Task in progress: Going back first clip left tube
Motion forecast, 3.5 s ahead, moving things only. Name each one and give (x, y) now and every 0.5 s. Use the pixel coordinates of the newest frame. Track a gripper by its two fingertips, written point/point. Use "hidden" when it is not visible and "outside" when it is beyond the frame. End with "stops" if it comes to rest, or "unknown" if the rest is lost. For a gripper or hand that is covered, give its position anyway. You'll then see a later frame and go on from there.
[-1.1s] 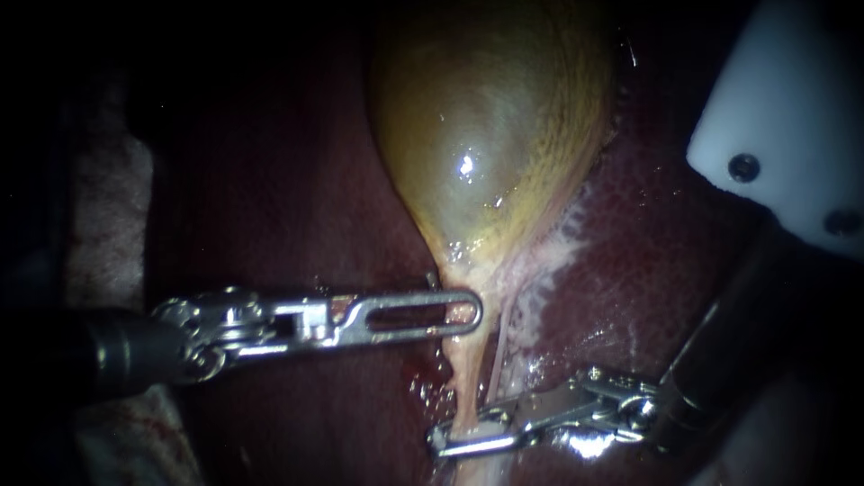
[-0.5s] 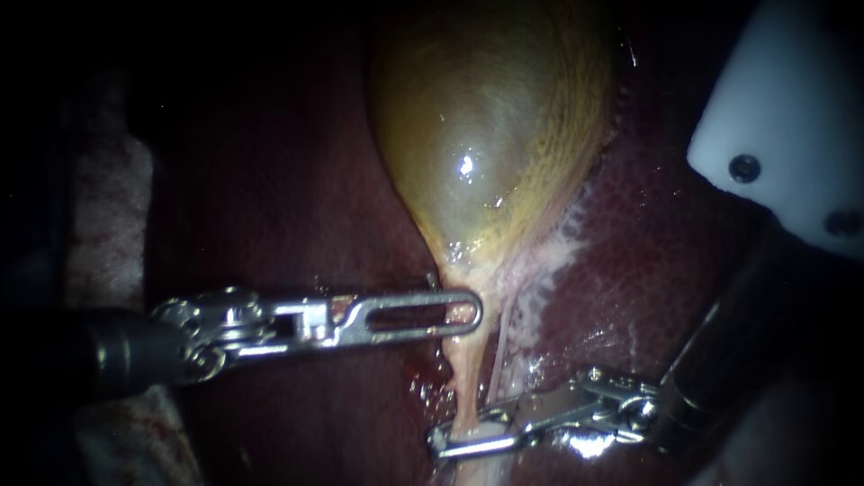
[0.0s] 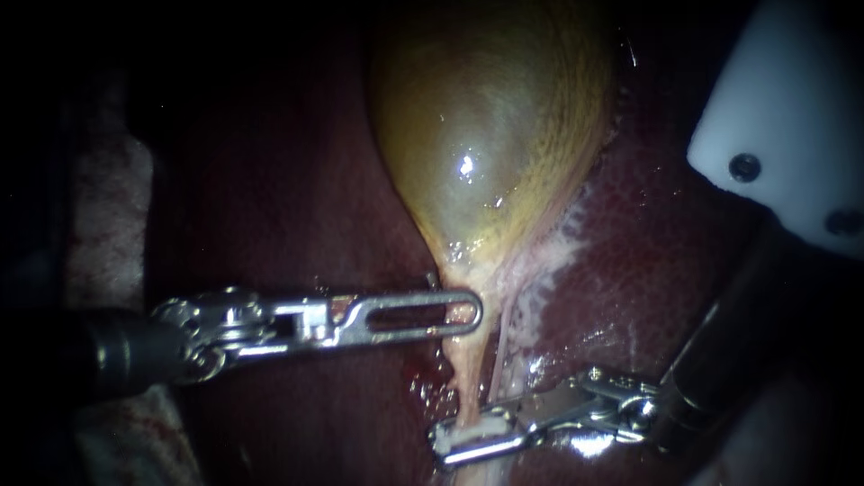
right gripper: (436, 429)/(445, 460) (444, 421)/(460, 474) (457, 410)/(471, 470) (479, 385)/(485, 448) (515, 361)/(533, 431) (568, 330)/(580, 402) stops

